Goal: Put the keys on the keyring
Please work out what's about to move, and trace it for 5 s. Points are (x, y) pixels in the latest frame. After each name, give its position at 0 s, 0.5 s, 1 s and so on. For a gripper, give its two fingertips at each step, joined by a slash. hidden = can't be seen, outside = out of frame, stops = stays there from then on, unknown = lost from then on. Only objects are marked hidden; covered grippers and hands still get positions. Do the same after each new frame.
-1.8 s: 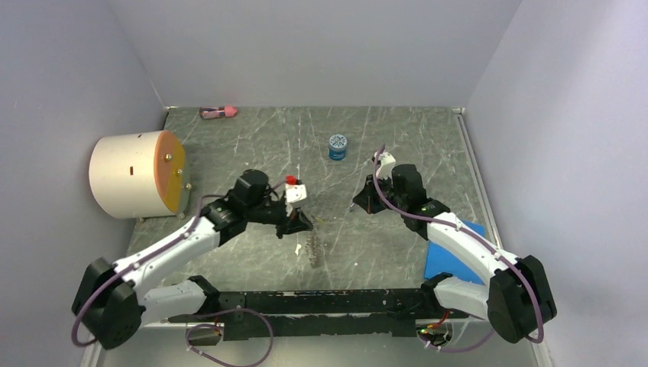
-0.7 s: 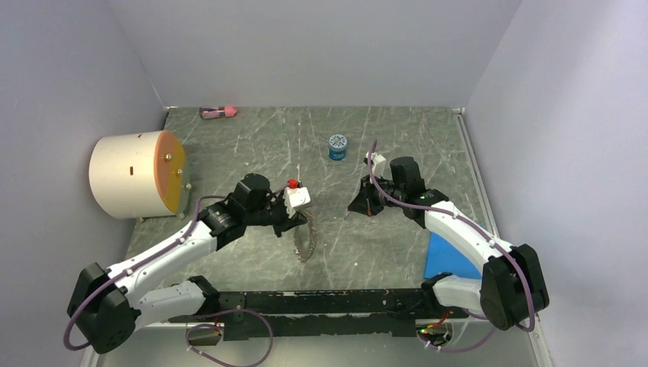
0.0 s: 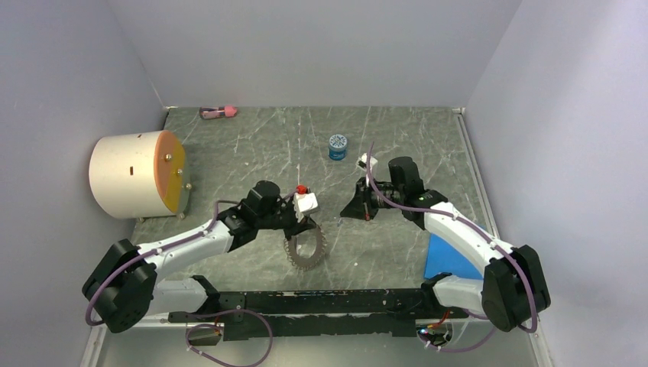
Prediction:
large metal keyring disc: (306, 245) (308, 247) (309, 246) (311, 245) (313, 244) (314, 243) (316, 242) (321, 243) stops
blue-headed key: (341, 217) (327, 227) (326, 227) (326, 228) (325, 228) (324, 230) (323, 231) (325, 233) (327, 235) stops
yellow-headed key: hidden hidden hidden hidden (317, 222) (319, 221) (321, 220) (326, 222) (330, 224) stops
robot's right gripper: (341, 214)/(341, 213) (326, 224)/(327, 224) (323, 225)/(323, 225) (326, 222)/(326, 222) (326, 221)/(326, 221) (326, 221)/(326, 220) (328, 222)/(336, 208) (333, 217)/(345, 194) (332, 228)/(339, 204) (330, 233)/(332, 218) (329, 234)/(330, 225)

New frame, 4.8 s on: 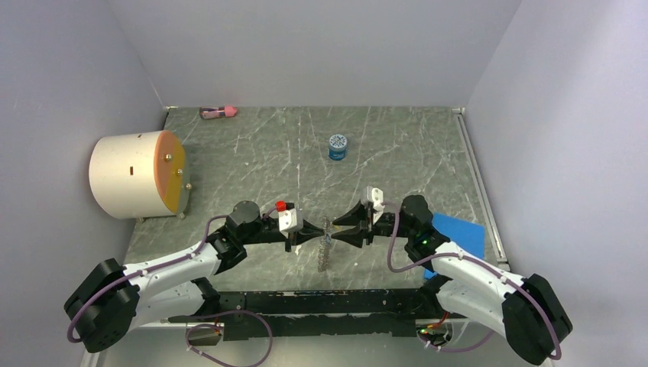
large metal keyring disc: (325, 245) (325, 246) (325, 243) (326, 238) (328, 236) (332, 238) (332, 240) (332, 241) (332, 242) (332, 240) (331, 234)
blue-headed key: (329, 237) (328, 237) (329, 234) (330, 230) (330, 228) hidden hidden (337, 234) hidden hidden (333, 220)
yellow-headed key: (332, 227) (330, 227) (330, 223) (330, 219) (330, 216) hidden hidden hidden hidden hidden (331, 210)
robot's left gripper: (324, 232)/(324, 232) (324, 232)/(324, 232) (324, 232)/(324, 232) (318, 226)/(320, 235) (316, 222)/(318, 232) (322, 222)/(323, 233) (331, 221)/(332, 230) (335, 226)/(335, 230) (336, 226)/(336, 226) (335, 223)/(335, 223) (330, 215)/(330, 215)
robot's right gripper: (331, 235)/(332, 223) (328, 234)/(328, 228) (327, 232)/(327, 232) (328, 227)/(328, 226) (329, 222)/(330, 221) (336, 224)/(336, 223) (337, 227)/(337, 227) (337, 227)/(337, 227) (338, 228)/(338, 227) (330, 221)/(338, 200) (337, 220)/(342, 201)

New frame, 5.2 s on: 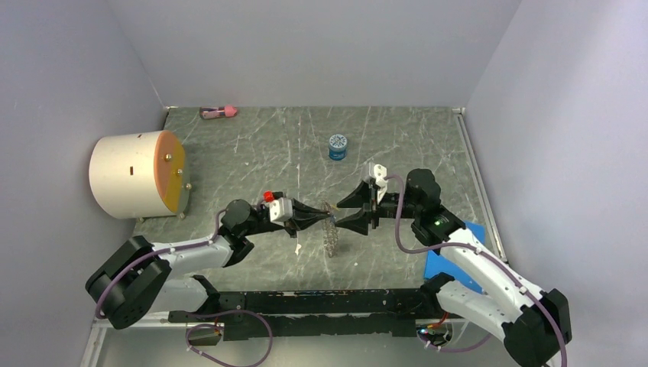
robot's left gripper: (330, 214)/(330, 214) (330, 215)/(330, 215) (328, 211)/(329, 216) (320, 210)/(323, 223) (320, 219)/(321, 231) (328, 224)/(328, 232) (330, 225)/(330, 230) (330, 228)/(330, 228) (331, 226)/(331, 226) (329, 220)/(329, 220) (329, 219)/(329, 219)
robot's right gripper: (335, 222)/(337, 205) (330, 219)/(330, 214) (330, 215)/(330, 214) (332, 214)/(332, 213) (333, 225)/(333, 225) (331, 228)/(331, 227) (330, 228)/(330, 227) (330, 229)/(330, 228) (329, 222)/(338, 204) (337, 214)/(349, 197) (333, 212)/(340, 199)

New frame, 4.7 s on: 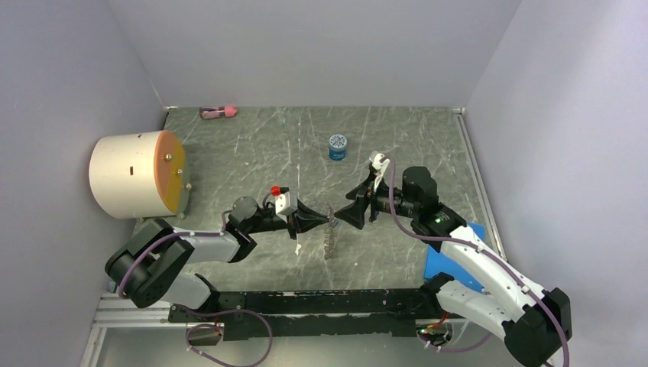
robot's left gripper: (329, 219)/(329, 219) (328, 219)/(328, 219) (328, 219)/(328, 219) (328, 220)/(328, 220) (328, 219)/(328, 219) (327, 218)/(327, 218) (327, 219)/(327, 219) (327, 219)/(327, 219) (327, 219)/(327, 219) (323, 212)/(324, 223) (313, 214)/(316, 229)
robot's right gripper: (335, 213)/(345, 196) (331, 214)/(334, 206) (331, 217)/(332, 216) (334, 219)/(334, 219) (333, 222)/(333, 221) (333, 226)/(338, 214) (335, 228)/(338, 211) (329, 224)/(330, 214) (327, 222)/(327, 221) (328, 219)/(329, 218) (329, 228)/(329, 227)

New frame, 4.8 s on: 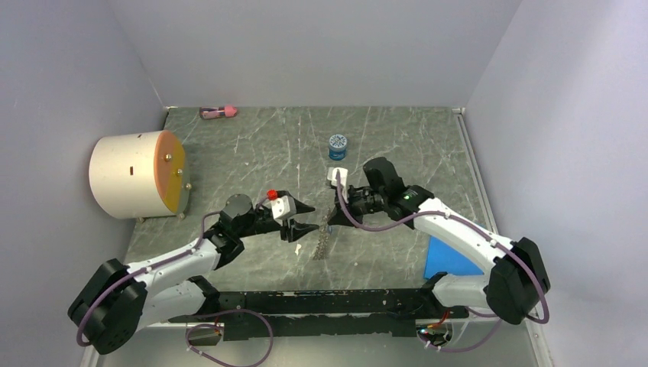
yellow-headed key: hidden hidden hidden hidden hidden (338, 210) (329, 209) (329, 213) (322, 212) (320, 212) (327, 216)
robot's left gripper: (315, 210)/(319, 225) (315, 221)/(316, 234) (328, 229)/(328, 237) (332, 230)/(332, 230) (331, 229)/(331, 229) (323, 216)/(323, 216) stops
robot's right gripper: (328, 222)/(328, 221) (334, 233)/(334, 233) (334, 234)/(334, 233) (334, 233)/(334, 233) (332, 231)/(339, 211) (334, 221)/(339, 202) (329, 218)/(329, 209) stops

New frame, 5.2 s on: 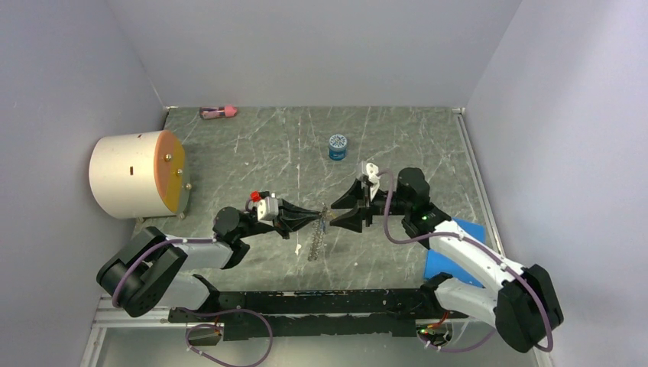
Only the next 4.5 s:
yellow-headed key: (332, 217) (336, 223) (337, 223) (343, 224) (351, 228) (349, 232) (346, 236) (330, 215) (321, 202) (325, 204)
robot's left gripper: (321, 215)/(321, 215) (321, 214)/(321, 214) (320, 213)/(320, 213) (314, 204)/(318, 219) (315, 215)/(317, 230) (322, 220)/(323, 231) (324, 227)/(324, 227) (325, 218)/(325, 218) (320, 210)/(320, 210) (321, 212)/(321, 212)
robot's right gripper: (330, 222)/(330, 207) (321, 219)/(321, 214) (321, 214)/(321, 214) (328, 214)/(328, 214) (328, 224)/(328, 224) (326, 227)/(326, 226) (325, 227)/(325, 226) (335, 217)/(341, 202) (329, 212)/(330, 205) (326, 214)/(327, 208)

